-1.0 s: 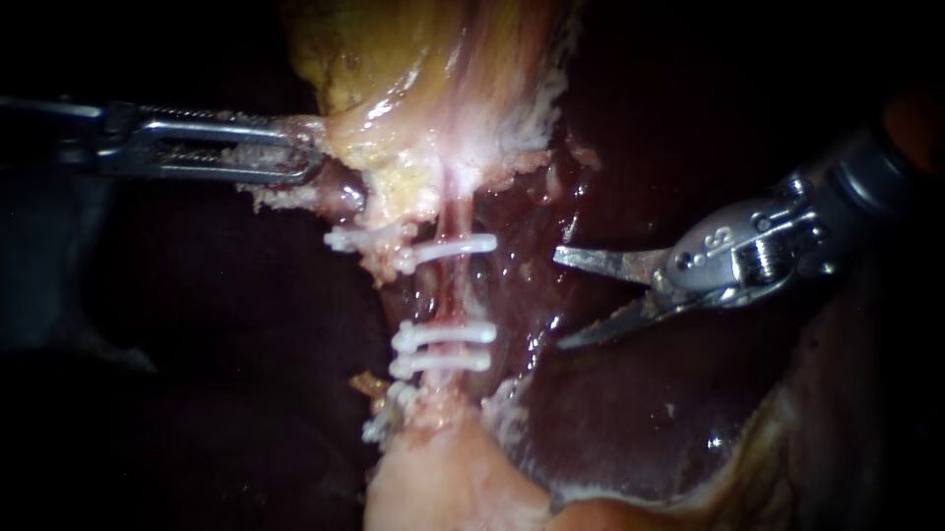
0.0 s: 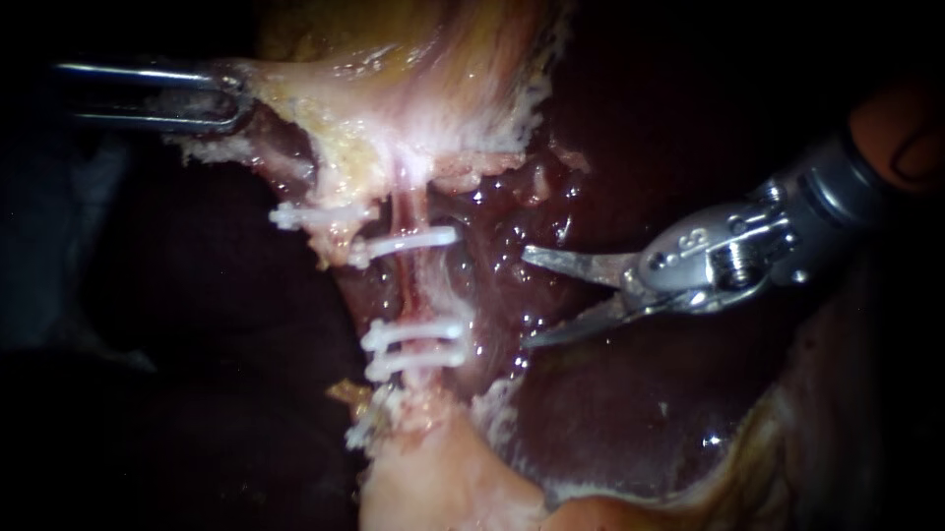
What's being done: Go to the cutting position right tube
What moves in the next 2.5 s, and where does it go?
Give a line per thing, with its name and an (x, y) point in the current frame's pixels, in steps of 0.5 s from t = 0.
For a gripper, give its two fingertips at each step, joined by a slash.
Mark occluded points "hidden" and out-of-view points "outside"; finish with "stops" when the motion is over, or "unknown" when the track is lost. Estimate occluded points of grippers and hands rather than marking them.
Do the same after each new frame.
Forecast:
pink tube with white clips: (416, 285) (416, 286) (416, 287) (411, 291) (404, 296) (399, 301)
right gripper: (524, 254)/(524, 344) (463, 263)/(457, 345) (408, 271)/(392, 343) (367, 276)/(352, 346) (333, 281)/(329, 355) (306, 285)/(310, 361)

